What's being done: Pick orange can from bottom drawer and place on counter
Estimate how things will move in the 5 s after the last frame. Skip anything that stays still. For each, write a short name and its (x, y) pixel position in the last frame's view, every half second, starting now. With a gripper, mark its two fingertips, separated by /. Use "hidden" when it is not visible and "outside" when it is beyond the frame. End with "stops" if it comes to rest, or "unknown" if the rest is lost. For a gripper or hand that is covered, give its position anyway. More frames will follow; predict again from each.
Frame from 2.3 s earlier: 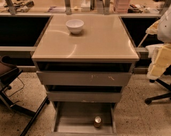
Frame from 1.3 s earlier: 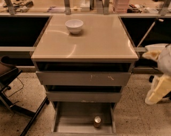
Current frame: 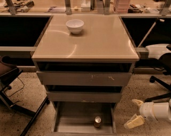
robot gripper with yellow fingers: (125, 126)/(133, 100) (119, 128)/(127, 103) (105, 123)/(116, 103) (92, 119)/(105, 104) (92, 125)/(107, 110) (93, 126)/(111, 110) (92, 126)/(109, 110) (89, 123)/(104, 110) (88, 121)/(104, 110) (90, 121)/(106, 110) (91, 121)/(108, 110)

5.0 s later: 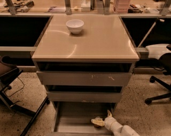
orange can: (98, 122) (98, 122) (98, 122) (98, 122) (97, 122) (96, 122) (96, 122) (100, 119) (107, 112) (111, 110) (114, 110)
robot gripper with yellow fingers: (91, 121)/(108, 110) (90, 125)/(106, 115) (89, 126)/(105, 117) (89, 125)/(104, 117) (90, 123)/(101, 117) (91, 122)/(99, 118) (91, 121)/(99, 118) (94, 118)/(102, 114) (100, 111)/(109, 107) (104, 109)/(115, 104) (105, 109)/(118, 104)

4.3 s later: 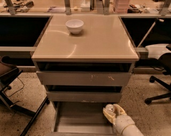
orange can: (111, 110) (113, 110) (114, 110) (117, 101) (117, 78) (102, 62) (104, 54) (110, 39) (110, 7) (115, 7) (115, 8)
robot gripper with yellow fingers: (104, 109)/(115, 105) (105, 109)/(117, 104) (105, 109)/(118, 104) (108, 101)/(122, 95) (104, 78)/(121, 71) (87, 64)/(107, 54) (89, 55)/(110, 45) (96, 38)/(116, 31) (96, 2)/(114, 0) (101, 2)/(118, 0) (102, 2)/(118, 0)

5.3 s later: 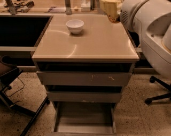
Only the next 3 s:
orange can: (114, 9) (117, 18) (109, 25) (98, 29) (91, 29) (91, 28) (91, 27)
robot gripper with yellow fingers: (100, 3)/(117, 0) (107, 13)/(122, 8) (100, 21)/(112, 16) (89, 25)/(99, 21) (83, 24)/(92, 20) (83, 23)/(92, 19) (83, 22)/(92, 18)

